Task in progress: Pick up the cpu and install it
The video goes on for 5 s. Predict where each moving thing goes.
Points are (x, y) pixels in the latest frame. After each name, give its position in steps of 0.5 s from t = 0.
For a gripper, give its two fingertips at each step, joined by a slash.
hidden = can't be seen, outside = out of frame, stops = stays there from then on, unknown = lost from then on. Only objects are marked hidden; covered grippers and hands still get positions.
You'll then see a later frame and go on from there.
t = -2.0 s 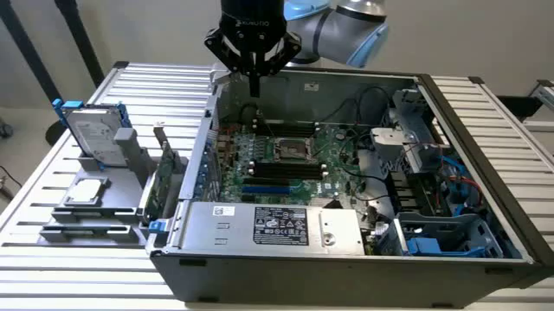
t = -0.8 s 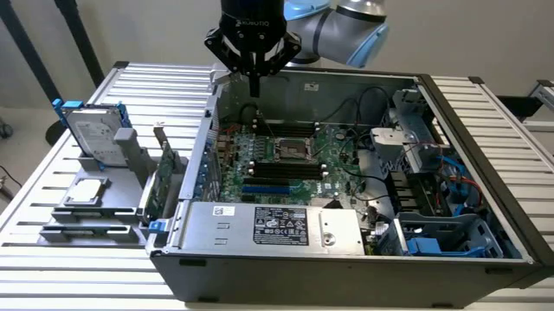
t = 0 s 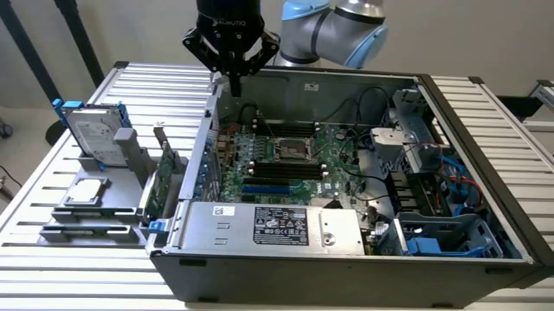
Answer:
gripper: (237, 93)/(236, 93) (222, 93)/(222, 93) (207, 93)/(207, 93) (192, 92)/(192, 92) (178, 92)/(177, 92) (163, 92)/(162, 92) (148, 92)/(148, 92) (133, 92)/(133, 92) (119, 93)/(118, 93) (104, 94)/(104, 94) (90, 96)/(90, 96)

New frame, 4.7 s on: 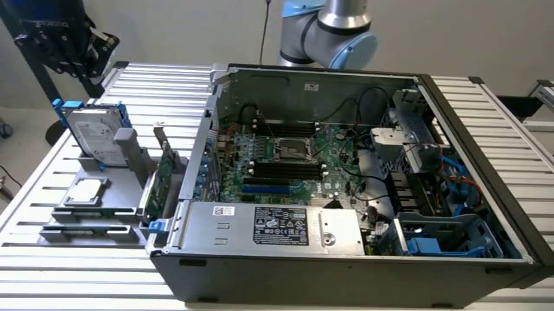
gripper: (99, 95)/(98, 95) (85, 97)/(84, 97) (70, 99)/(70, 99) (56, 100)/(56, 100) (49, 103)/(48, 103) (47, 104)/(46, 104) (47, 104)/(46, 104) (47, 104)/(46, 104) (47, 104)/(46, 104) (47, 104)/(46, 104) (55, 104)/(39, 104)

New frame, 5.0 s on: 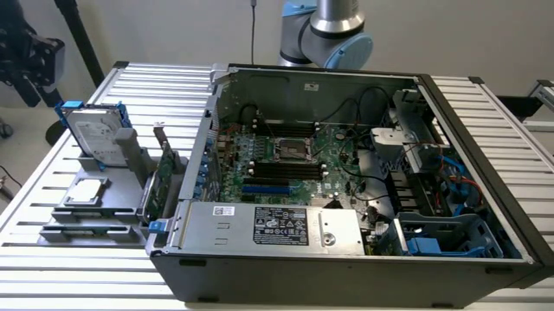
gripper: (55, 104)/(39, 104) (63, 108)/(34, 107) (68, 112)/(32, 112) (69, 119)/(33, 118) (70, 126)/(34, 125) (73, 130)/(37, 130) (76, 134)/(40, 134) (78, 138)/(43, 139) (81, 142)/(46, 143) (83, 146)/(49, 147) (85, 150)/(51, 151)

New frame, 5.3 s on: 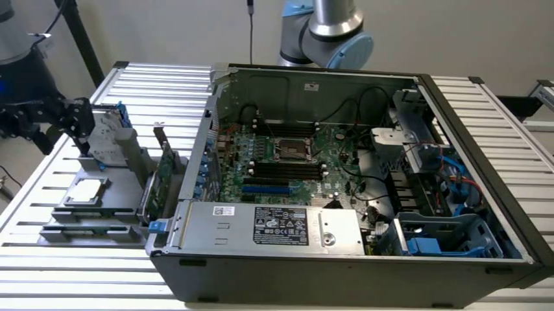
gripper: (86, 152)/(52, 153) (88, 156)/(55, 157) (89, 159)/(57, 160) (89, 163)/(56, 163) (91, 167)/(58, 168) (93, 171)/(61, 171) (95, 175)/(62, 175) (96, 177)/(64, 178) (96, 178)/(64, 178) stops

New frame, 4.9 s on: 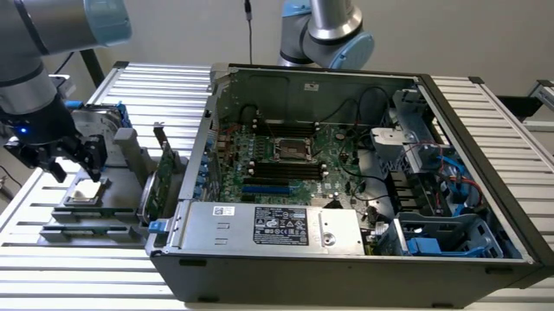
gripper: (97, 181)/(65, 181) (98, 184)/(67, 184) (99, 185)/(68, 186) (100, 187)/(68, 187) (100, 188)/(69, 188) stops

